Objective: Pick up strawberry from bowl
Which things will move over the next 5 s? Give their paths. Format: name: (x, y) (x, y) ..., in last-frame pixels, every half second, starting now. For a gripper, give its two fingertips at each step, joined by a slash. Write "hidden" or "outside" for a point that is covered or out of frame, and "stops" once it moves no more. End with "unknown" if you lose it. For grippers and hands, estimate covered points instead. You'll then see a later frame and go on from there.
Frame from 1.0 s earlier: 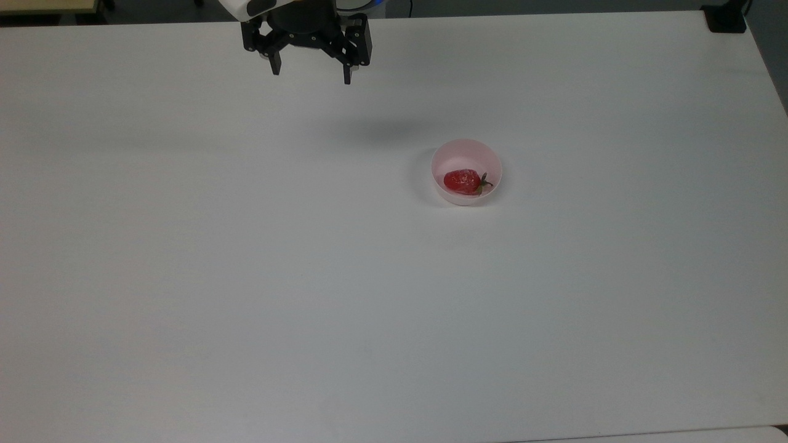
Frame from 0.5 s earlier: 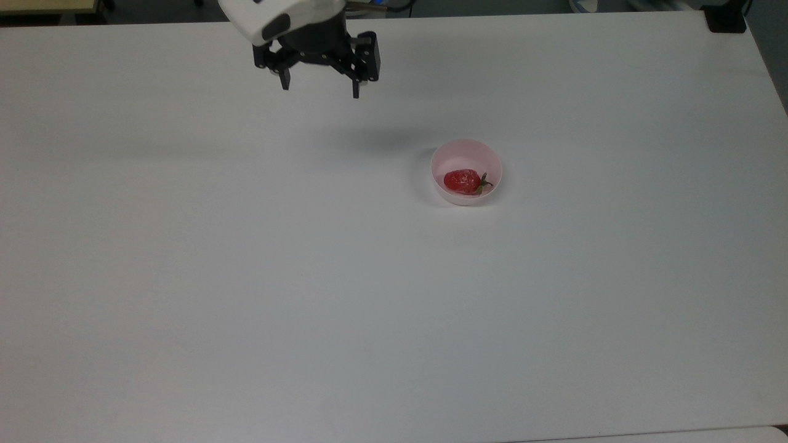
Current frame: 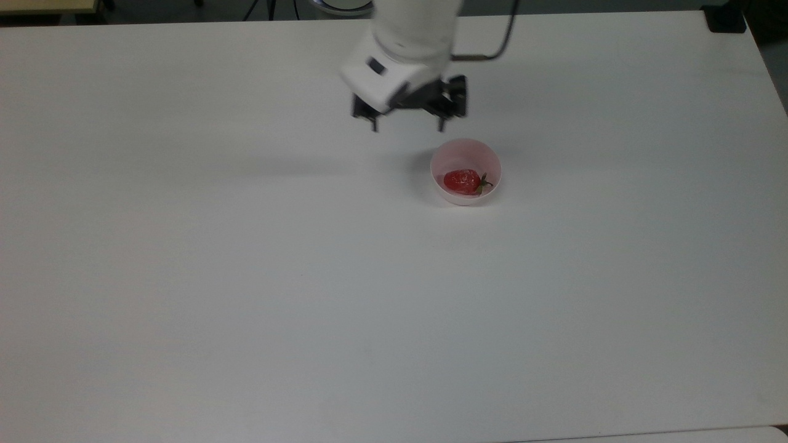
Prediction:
gripper: (379, 125)/(438, 126) (445, 169)/(498, 165) (451, 177)/(496, 164) (443, 179)/(485, 162) (447, 180)/(481, 165) (455, 180)/(479, 170) (452, 176)/(482, 164) (452, 179)/(485, 163) (456, 181)/(481, 166) (459, 180)/(478, 169) (463, 180)/(481, 169)

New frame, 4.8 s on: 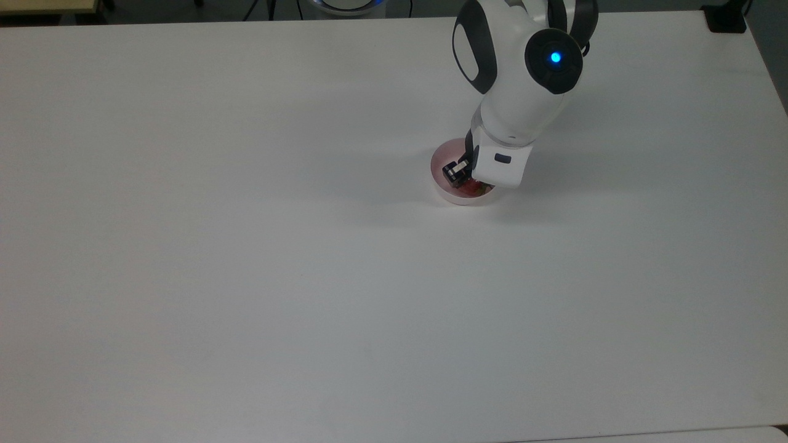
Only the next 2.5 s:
red strawberry: (473, 183) (477, 180) (389, 197) (329, 212) (317, 217) (315, 217)
gripper: (459, 180)/(479, 169) (463, 178)/(482, 168) (391, 178)/(416, 171) (305, 202)/(332, 197) (304, 170)/(361, 165) (259, 75)/(325, 76)

